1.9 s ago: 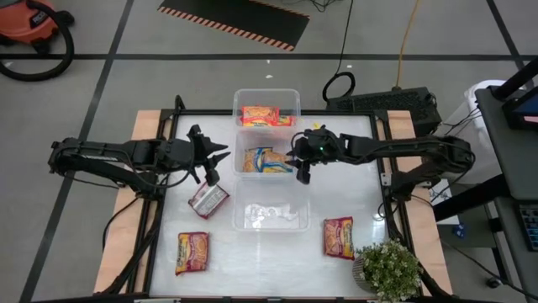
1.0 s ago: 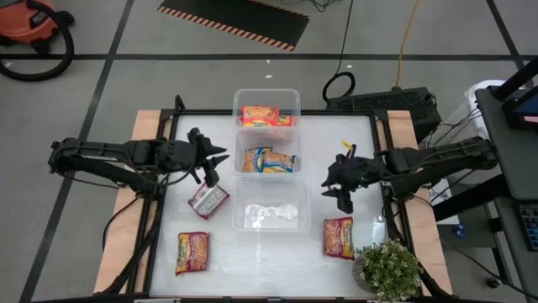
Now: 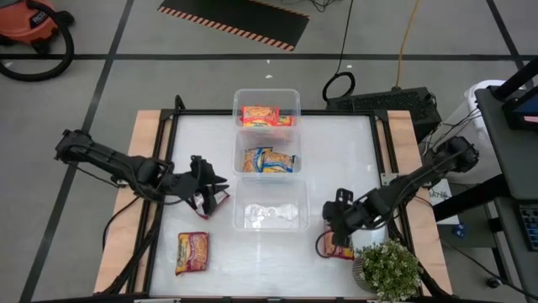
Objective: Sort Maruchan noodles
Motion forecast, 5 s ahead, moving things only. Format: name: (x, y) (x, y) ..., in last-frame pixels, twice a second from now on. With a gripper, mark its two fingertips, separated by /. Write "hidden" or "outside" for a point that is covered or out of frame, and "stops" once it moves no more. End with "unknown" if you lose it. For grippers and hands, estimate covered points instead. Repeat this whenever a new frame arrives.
maroon noodle packet: (339, 237) (339, 237) (339, 237) (341, 236) (337, 232) (334, 228) (322, 221) (300, 209) (290, 208) (283, 209) (278, 210)
robot's left gripper: (227, 180)/(229, 185) (234, 188)/(236, 193) (234, 188)/(235, 194) (236, 184)/(237, 190) (236, 184)/(237, 190) (233, 184)/(235, 190) (226, 186)/(228, 192) (218, 190)/(220, 195) stops
robot's right gripper: (327, 225)/(328, 217) (325, 229)/(328, 219) (324, 230)/(326, 223) (327, 229)/(327, 229) (326, 227)/(326, 227) (328, 227)/(328, 227) (321, 214)/(321, 214) (296, 204)/(296, 204) (279, 192)/(279, 192) (273, 204)/(273, 204) (273, 206)/(273, 202)

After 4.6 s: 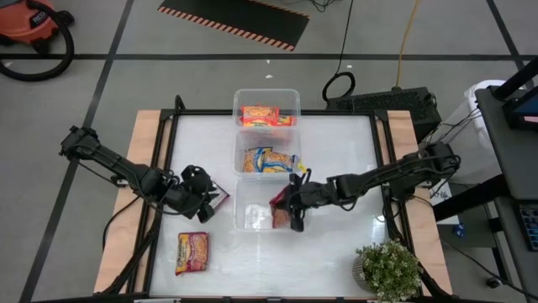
maroon noodle packet: (208, 199) (208, 199) (208, 199) (208, 199) (208, 199) (213, 197) (217, 198) (229, 199) stops
robot's left gripper: (217, 189)/(219, 194) (217, 189)/(219, 194) (202, 184)/(205, 188) (186, 202)/(191, 209) (188, 202)/(193, 212) (192, 192)/(195, 204) (199, 199)/(200, 211) (205, 204)/(207, 212) (213, 207)/(215, 216) (217, 208)/(219, 213) (218, 208)/(218, 209)
robot's right gripper: (273, 205)/(273, 205) (272, 206)/(273, 201) (285, 208)/(285, 201) (292, 207)/(292, 200) stops

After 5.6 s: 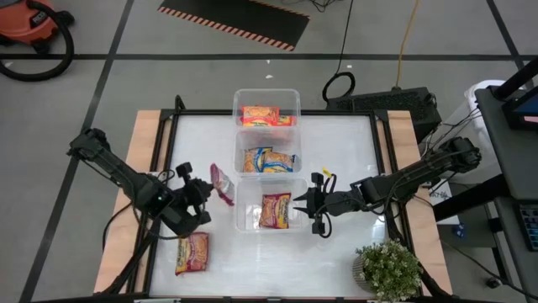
maroon noodle packet: (222, 184) (229, 189) (242, 201) (253, 206) (259, 209) stops
robot's left gripper: (216, 185)/(216, 185) (226, 186)/(226, 187) (236, 200)/(236, 201) (241, 200)/(241, 203) (240, 197)/(241, 204) (213, 221)/(214, 228) (186, 253)/(188, 260) (171, 269)/(175, 274) (172, 279)/(178, 286) (174, 268)/(182, 277) (176, 262)/(183, 271)

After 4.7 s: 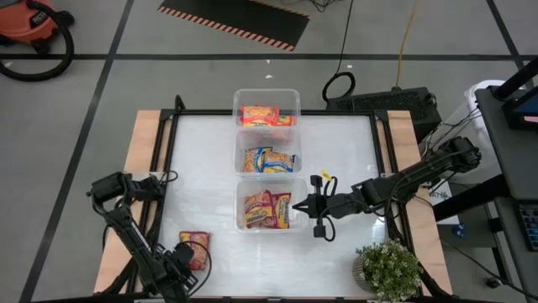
maroon noodle packet: (193, 251) (193, 251) (196, 242) (190, 228) (208, 207) (220, 193) (233, 179) (246, 188) (251, 192) stops
robot's left gripper: (173, 262)/(181, 271) (178, 265)/(182, 270) (176, 254)/(176, 255) (172, 224)/(172, 224) (195, 199)/(195, 200) (205, 181)/(205, 181) (220, 167)/(220, 167) (232, 177)/(232, 178) (237, 179)/(237, 180) (242, 180)/(242, 180) (240, 178)/(242, 183)
robot's right gripper: (292, 207)/(292, 207) (292, 207)/(292, 207) (290, 207)/(290, 207) (288, 206)/(288, 206) (282, 202)/(282, 202) (277, 187)/(277, 187) (274, 192)/(273, 185) (267, 188)/(266, 172) (263, 197)/(260, 180) (263, 194)/(260, 185) (262, 191)/(261, 184)

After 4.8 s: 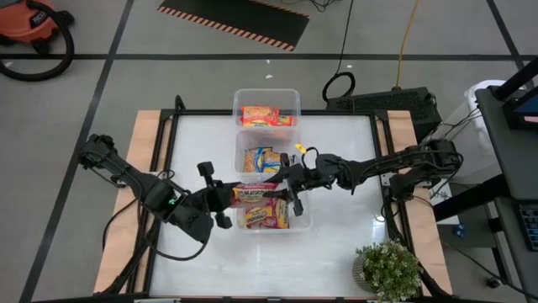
maroon noodle packet: (254, 194) (254, 194) (257, 192) (264, 197) (270, 198) (276, 198) stops
robot's left gripper: (241, 182)/(242, 182) (237, 175)/(241, 186) (223, 168)/(227, 179) (223, 169)/(227, 179) (223, 169)/(227, 180) (223, 164)/(228, 174) (229, 168)/(233, 178) (231, 167)/(232, 173) (223, 157)/(224, 158) (222, 159)/(222, 159) (223, 168)/(223, 168)
robot's right gripper: (262, 192)/(261, 184) (263, 192)/(261, 185) (265, 189)/(264, 183) (271, 194)/(271, 188) (273, 196)/(273, 188) (280, 188)/(279, 179) (288, 175)/(288, 174) (296, 164)/(296, 163) (311, 162)/(311, 162) (318, 163)/(318, 163) (319, 164)/(319, 164)

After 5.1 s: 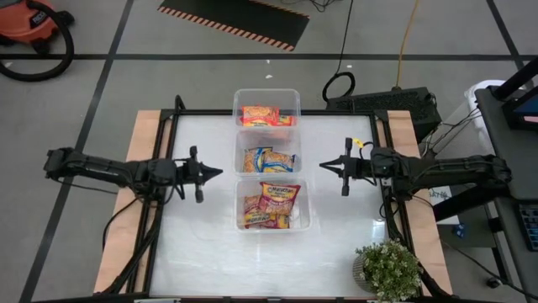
robot's right gripper: (319, 165)/(319, 165) (322, 167)/(322, 167) (325, 168)/(325, 168) (326, 173)/(326, 173) (327, 172)/(327, 172) (331, 172)/(331, 172) (332, 174)/(332, 174) (335, 173)/(335, 173) (337, 171)/(337, 171) (337, 176)/(337, 176) (336, 179)/(336, 179)

